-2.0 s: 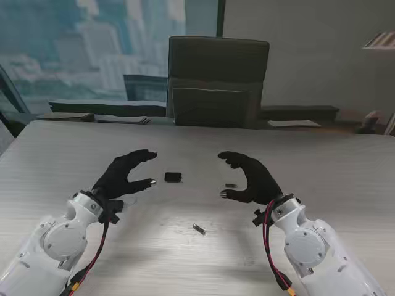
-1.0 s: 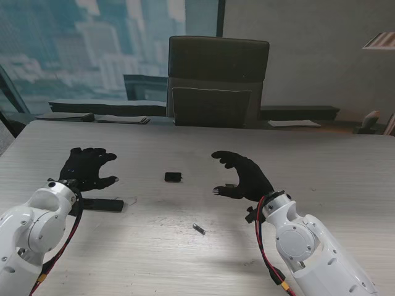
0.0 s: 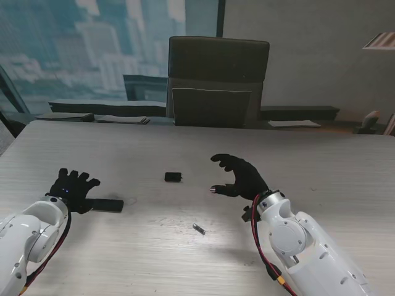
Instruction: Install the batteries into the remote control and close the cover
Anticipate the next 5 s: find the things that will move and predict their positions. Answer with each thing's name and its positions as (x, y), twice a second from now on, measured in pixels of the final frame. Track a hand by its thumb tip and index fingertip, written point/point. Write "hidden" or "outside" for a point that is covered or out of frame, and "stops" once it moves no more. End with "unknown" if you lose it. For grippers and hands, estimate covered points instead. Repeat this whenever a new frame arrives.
black remote control: (100, 205) (100, 205) (100, 205) (100, 205) (104, 203) (128, 198) (157, 199) (175, 201) (185, 201) stops
left robot hand: (91, 205)/(99, 183) (91, 208)/(102, 183) (93, 211)/(103, 188) (96, 212)/(104, 192) (99, 211)/(109, 191) (124, 205)/(135, 186) (154, 205)/(164, 186) (172, 207)/(182, 188) (181, 206)/(192, 188) (181, 206)/(191, 188) (177, 205)/(189, 188)
right robot hand: (210, 189)/(211, 159) (211, 188)/(212, 159) (211, 188)/(213, 158) (211, 187)/(213, 158) (212, 186)/(214, 157) (212, 182)/(215, 155) (215, 178)/(218, 151) (217, 176)/(220, 150) stops

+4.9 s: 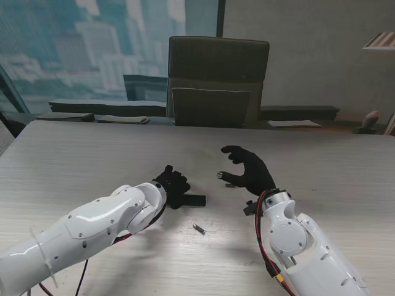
left robot hand: (178, 205)/(189, 187) (175, 206)/(188, 188) (174, 207)/(189, 189) (174, 207)/(190, 189) (174, 208)/(190, 190) (176, 211)/(192, 193) (160, 204)/(175, 181) (159, 203)/(170, 182) (158, 202)/(164, 183) (158, 205)/(163, 185) (158, 207)/(163, 186)
right robot hand: (217, 175)/(222, 150) (217, 175)/(222, 149) (217, 174)/(222, 149) (218, 173)/(222, 149) (218, 173)/(222, 149) (218, 173)/(223, 149) (218, 173)/(222, 150) (224, 182)/(225, 161) (230, 191)/(228, 173) (234, 189)/(232, 173) (234, 188)/(232, 174)

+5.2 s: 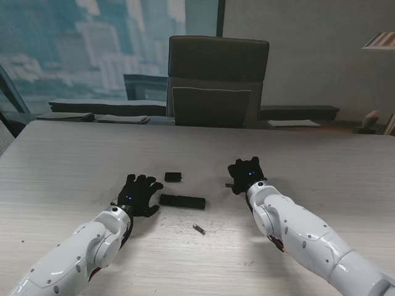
small dark battery: (231, 186) (231, 186) (231, 186) (231, 186) (229, 187) (220, 186) (197, 188) (180, 193) (175, 196) stops
right robot hand: (233, 188)/(231, 175) (232, 189)/(230, 177) (230, 189)/(229, 180) (230, 190)/(230, 181) (230, 191)/(229, 183) (222, 190)/(220, 182) (201, 191)/(197, 184) (183, 195)/(180, 189) (178, 198)/(175, 191) (175, 200)/(172, 193) (175, 200)/(172, 193)

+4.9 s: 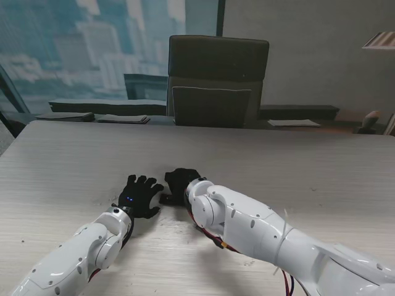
right robot hand: (175, 200)/(172, 193) (173, 200)/(170, 193) (171, 200)/(168, 194) (169, 198)/(168, 192) (165, 191)/(167, 183) (169, 186)/(171, 172) (170, 187)/(173, 174) (172, 191)/(173, 178) (170, 193)/(173, 183) (168, 195)/(173, 186) (167, 196)/(172, 187)

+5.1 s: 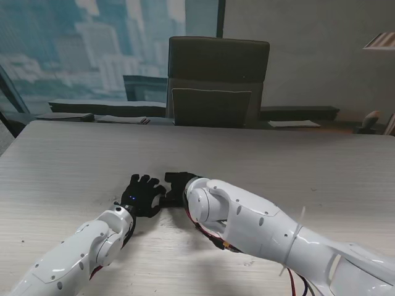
left robot hand: (160, 208)/(165, 193) (159, 206)/(163, 191) (159, 206)/(163, 191) (158, 206)/(160, 190) (157, 204)/(154, 189) (156, 197)/(147, 186) (166, 195)/(150, 189) (175, 192)/(157, 188) (178, 190)/(159, 187) stops
right robot hand: (167, 196)/(172, 187) (178, 195)/(181, 181) (186, 199)/(185, 181) (188, 205)/(185, 184) (187, 208)/(184, 185) (189, 208)/(186, 183) (187, 207)/(185, 184) (184, 208)/(184, 185) stops

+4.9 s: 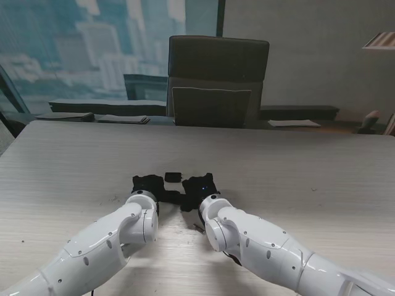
left robot hand: (179, 193)/(162, 187) (178, 194)/(162, 187) (178, 194)/(163, 187) (178, 194)/(164, 186) (177, 195)/(165, 186) (176, 195)/(165, 186) (176, 195)/(166, 186) (177, 195)/(166, 186) (174, 193)/(163, 185) (171, 190)/(160, 185) (170, 189)/(159, 184)

